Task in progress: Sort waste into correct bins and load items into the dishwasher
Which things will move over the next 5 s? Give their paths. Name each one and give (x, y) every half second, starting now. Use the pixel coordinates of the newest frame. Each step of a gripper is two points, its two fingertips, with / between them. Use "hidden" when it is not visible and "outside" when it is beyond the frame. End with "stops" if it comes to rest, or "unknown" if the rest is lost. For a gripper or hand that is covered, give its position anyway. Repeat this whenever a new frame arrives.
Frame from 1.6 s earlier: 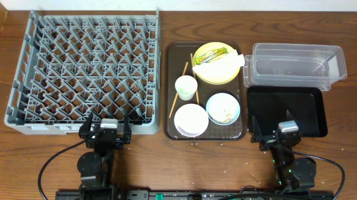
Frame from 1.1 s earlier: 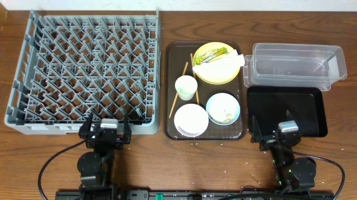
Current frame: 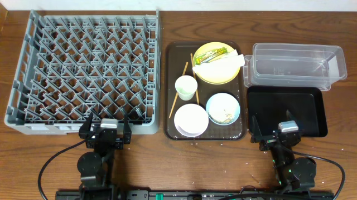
robot's right gripper: (254, 116)/(285, 111) (254, 116)/(285, 111) (254, 116)/(285, 111) (254, 116)/(285, 111) (254, 116)/(285, 111) (254, 116)/(285, 111) (249, 111)/(280, 100) (233, 68)/(260, 59) (206, 41)/(229, 38) (205, 51)/(225, 63) (206, 54)/(223, 67)

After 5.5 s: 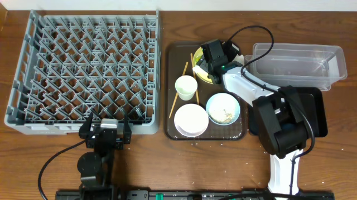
white paper napkin: (219, 66) (219, 66) (226, 65) (260, 57) (286, 69) (286, 73) stops
green and orange snack wrapper: (211, 56) (210, 57) (209, 58) (210, 58) (210, 58) (210, 58) (210, 58) (213, 60) (216, 62) (235, 62) (284, 62)
robot's right gripper: (206, 58)/(221, 69) (212, 64)/(215, 66) (214, 68)/(214, 68) (269, 50)/(269, 50) (286, 58)/(298, 72) (256, 32)/(276, 47) (212, 32)/(230, 41) (205, 46)/(218, 54) (212, 61)/(212, 61) (243, 38)/(243, 38) (302, 57)/(302, 57)

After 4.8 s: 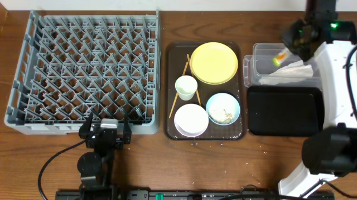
green and orange snack wrapper: (282, 56) (288, 70) (284, 77) stops
light blue bowl: (223, 109) (223, 109) (223, 109) (223, 109) (223, 109) (225, 109) (231, 106) (246, 98) (271, 102) (273, 102) (283, 98)
rice and food scraps: (223, 114) (223, 114) (223, 114) (223, 114) (223, 114) (224, 114) (231, 111) (246, 103) (271, 108) (274, 112) (283, 119)
robot's right gripper: (294, 46)/(294, 46) (294, 54)/(305, 71) (260, 50)/(278, 60) (204, 87)/(217, 87) (204, 102)/(214, 101) (208, 107)/(212, 107) (214, 112)/(214, 112) (236, 92)/(236, 92) (265, 97)/(265, 97) (266, 99)/(266, 99) (283, 94)/(283, 94)

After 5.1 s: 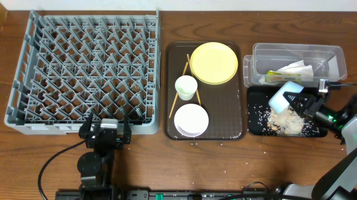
light blue bowl: (286, 97) (287, 98) (289, 98) (290, 97) (290, 93) (282, 92) (265, 92) (244, 99) (230, 105) (229, 107) (229, 109)
robot's right gripper: (285, 93)/(285, 93) (291, 91)/(291, 91) (292, 90)/(292, 90) (294, 88)/(294, 88) (294, 87)/(294, 87) (283, 86)/(283, 86) (267, 86)/(267, 86) (216, 96)/(216, 96) (214, 107)/(215, 107) (210, 110)/(219, 109) (199, 77)/(210, 76)

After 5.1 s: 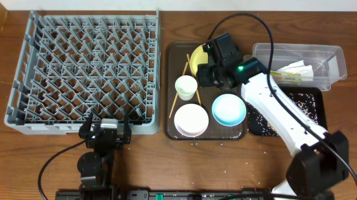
white cup: (186, 88) (187, 86) (198, 72) (210, 56) (204, 56) (199, 55) (187, 64) (173, 76) (161, 86) stops
robot's left gripper: (93, 114)/(123, 116) (93, 114)/(123, 116) (93, 114)/(123, 116) (91, 104)/(120, 104) (109, 108)/(121, 104) (127, 85)/(142, 77) (155, 93)/(156, 75) (158, 97)/(158, 78) (158, 97)/(158, 78) (158, 95)/(158, 81) (158, 93)/(158, 83)
robot's right gripper: (197, 75)/(208, 74) (196, 86)/(197, 86) (207, 67)/(207, 67) (219, 58)/(219, 58) (215, 57)/(215, 57) (208, 55)/(208, 55) (196, 50)/(196, 50) (177, 71)/(177, 71) (161, 85)/(161, 85) (160, 89)/(160, 89) (158, 88)/(159, 88)

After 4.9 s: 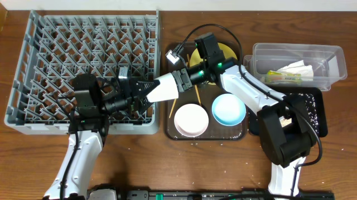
white cup: (162, 88) (158, 86) (142, 72) (128, 86) (133, 98) (139, 110) (141, 114) (141, 114) hidden hidden hidden
robot's left gripper: (158, 93)/(158, 83) (151, 90)/(151, 80) (135, 79)/(137, 68) (112, 93)/(126, 82) (124, 112)/(141, 105) (125, 112)/(145, 106) (122, 109)/(147, 100) (143, 103)/(169, 99) (165, 101)/(189, 100) (168, 107)/(187, 117) (176, 115)/(178, 116)
robot's right gripper: (158, 89)/(159, 89) (176, 71)/(177, 72) (195, 60)/(205, 64) (209, 66)/(232, 63) (213, 68)/(237, 65) (211, 69)/(235, 66) (208, 74)/(233, 69) (211, 73)/(234, 69) (259, 56)/(287, 63) (286, 67)/(317, 80) (290, 68)/(322, 81)

